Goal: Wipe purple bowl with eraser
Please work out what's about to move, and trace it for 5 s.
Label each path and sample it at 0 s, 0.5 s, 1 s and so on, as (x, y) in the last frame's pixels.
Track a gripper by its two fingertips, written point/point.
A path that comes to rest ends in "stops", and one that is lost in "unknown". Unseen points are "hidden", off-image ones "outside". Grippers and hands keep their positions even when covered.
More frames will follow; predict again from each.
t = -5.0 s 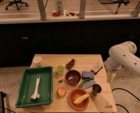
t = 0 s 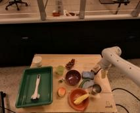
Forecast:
eraser: (97, 69) (97, 69) (97, 69) (97, 69) (97, 69) (97, 69) (97, 69) (96, 69) (96, 68) (96, 67) (96, 66)
robot's right gripper: (103, 78)/(98, 66) (103, 79)/(99, 66) (104, 79)/(99, 67) (104, 78)/(98, 67) (103, 76)/(96, 65) (102, 76)/(95, 65) (100, 76)/(95, 68) (97, 72)/(95, 70) (96, 70)/(95, 69) (96, 68)/(95, 68) (95, 67)/(95, 66)

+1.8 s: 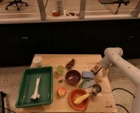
eraser: (97, 69) (97, 69) (97, 69) (96, 69) (96, 69) (96, 68) (96, 66) (95, 67) (94, 68) (92, 68) (90, 69)
robot's right gripper: (104, 77)/(97, 66) (103, 76)/(95, 65) (102, 76)/(95, 66) (98, 74)/(95, 70) (96, 71)/(95, 70) (96, 69)/(95, 68) (96, 67)/(95, 66) (95, 67)/(95, 67) (93, 69)/(93, 68) (92, 71)/(91, 71) (90, 73)/(89, 72)

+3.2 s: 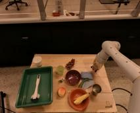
eraser: (96, 66) (95, 67) (93, 68) (91, 69) (90, 70) (88, 71) (87, 72) (85, 73) (83, 74) (82, 75) (80, 75)
robot's right gripper: (95, 67)/(95, 66) (95, 68)/(94, 67) (93, 70)/(92, 69) (91, 72)/(91, 71) (89, 73)/(88, 73) (88, 74)/(87, 74) (86, 75)/(85, 75) (83, 75)/(82, 75) (81, 76)/(81, 75) (80, 76)/(80, 75) (79, 76)/(78, 75)

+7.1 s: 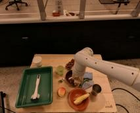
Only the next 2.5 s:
eraser: (77, 81) (76, 77) (70, 78) (71, 82) (74, 81) (73, 78)
robot's right gripper: (76, 81)/(75, 80) (75, 77)/(74, 77) (68, 78)/(68, 78) (68, 83)/(67, 83) (75, 83)/(74, 83) (72, 77)/(71, 77)

